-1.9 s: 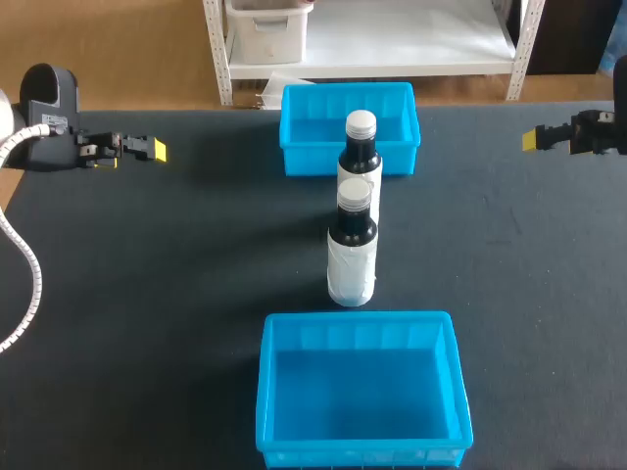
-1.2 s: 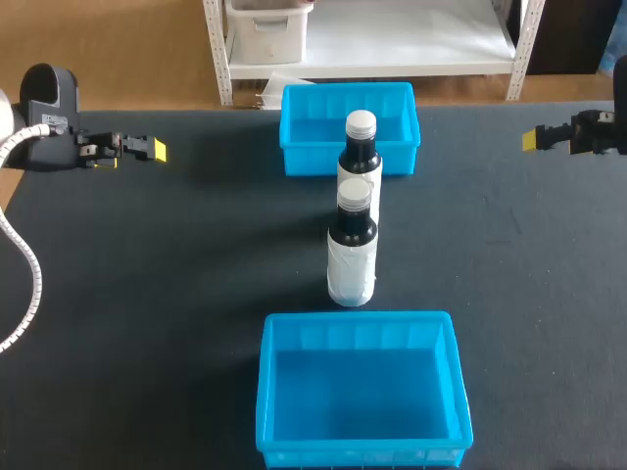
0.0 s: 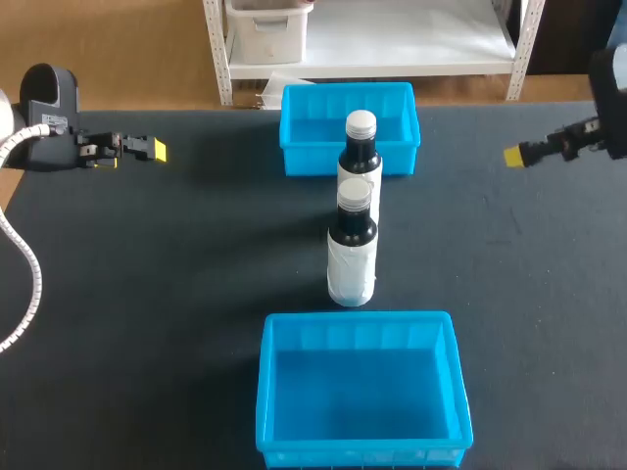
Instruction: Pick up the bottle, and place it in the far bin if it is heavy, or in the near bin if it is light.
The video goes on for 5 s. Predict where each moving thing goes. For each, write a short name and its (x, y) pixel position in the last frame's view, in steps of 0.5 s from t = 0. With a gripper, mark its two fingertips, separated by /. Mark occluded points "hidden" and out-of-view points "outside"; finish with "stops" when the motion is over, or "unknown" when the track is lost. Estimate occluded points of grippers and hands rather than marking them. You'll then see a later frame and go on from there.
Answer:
robot's right gripper: (509, 159)/(548, 145) (525, 170)/(546, 136) (490, 185)/(484, 136) (441, 209)/(422, 165) (393, 226)/(383, 180) (369, 236)/(362, 190) (351, 241)/(346, 197) (345, 241)/(341, 197) (345, 235)/(342, 205) (344, 231)/(343, 209) (344, 230)/(343, 209)

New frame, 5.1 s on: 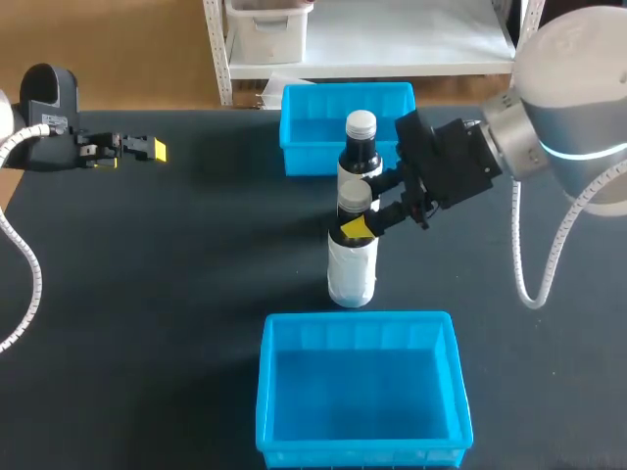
dark bottle with white label and cap: (353, 248) (353, 248) (363, 232) (384, 215) (415, 197) (457, 179) (493, 164) (514, 115) (463, 76) (410, 55) (365, 56)
robot's right gripper: (344, 230)/(343, 209) (344, 229)/(342, 207) (354, 212)/(352, 190) (373, 195)/(371, 173) (401, 175)/(401, 153) (449, 157)/(449, 136) (489, 142)/(489, 121) (509, 91)/(511, 72) (462, 49)/(463, 29) (402, 33)/(401, 15) (355, 37)/(354, 19)

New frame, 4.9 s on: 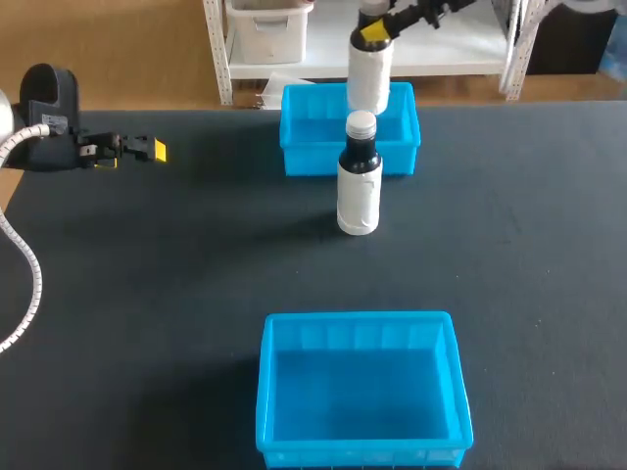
dark bottle with white label and cap: (371, 53) (341, 69) (326, 81) (321, 88) (318, 94) stops
robot's right gripper: (363, 35)/(361, 17) (331, 50)/(331, 32) (314, 63)/(316, 46) (309, 69)/(314, 53) (306, 75)/(311, 59) (305, 77)/(311, 62) (312, 86)/(325, 53) (364, 81)/(372, 53) (429, 91)/(422, 69) (461, 118)/(445, 94) (465, 148)/(446, 120)

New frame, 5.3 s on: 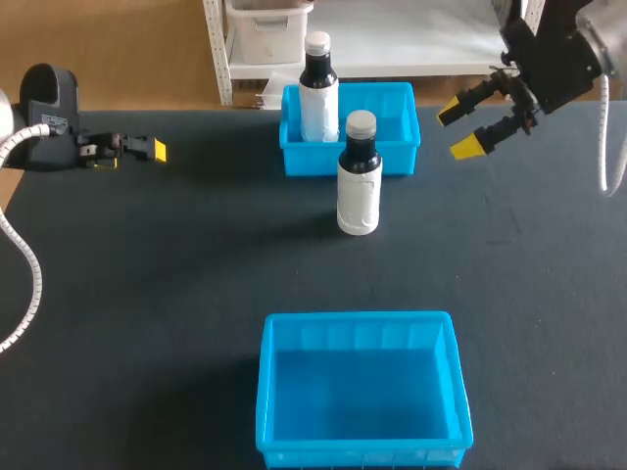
dark bottle with white label and cap: (360, 176) (360, 176) (360, 176) (360, 176) (360, 176) (360, 176) (360, 176) (360, 176) (364, 174) (380, 156) (410, 123)
robot's right gripper: (452, 153)/(440, 122) (411, 156)/(414, 117) (390, 159)/(393, 119) (373, 158)/(372, 120) (359, 164)/(357, 126) (352, 163)/(349, 129) (351, 157)/(349, 135) (350, 156)/(348, 139) (356, 152)/(354, 135) (373, 131)/(371, 114) (404, 98)/(404, 81)

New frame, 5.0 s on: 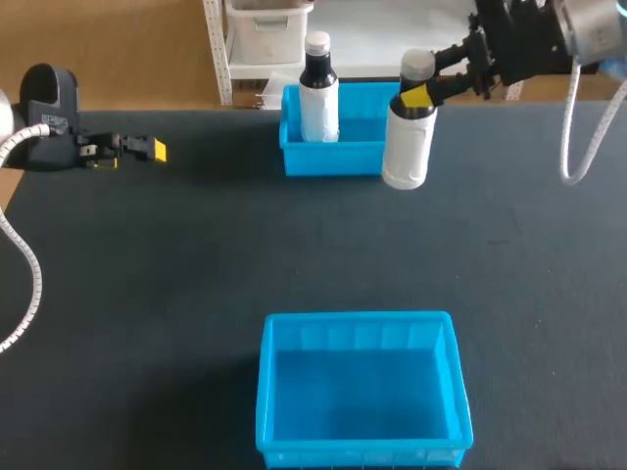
dark bottle with white label and cap: (410, 123) (448, 97) (458, 65) (420, 56) (395, 59) (378, 70) (378, 78) (377, 88) stops
robot's right gripper: (404, 98)/(404, 81) (441, 71)/(442, 53) (450, 40)/(452, 23) (410, 27)/(412, 10) (381, 31)/(382, 15) (368, 50)/(370, 34) (368, 58)/(371, 43) (369, 68)/(372, 54) (366, 73)/(369, 58) (365, 72)/(369, 58) (373, 75)/(381, 45)

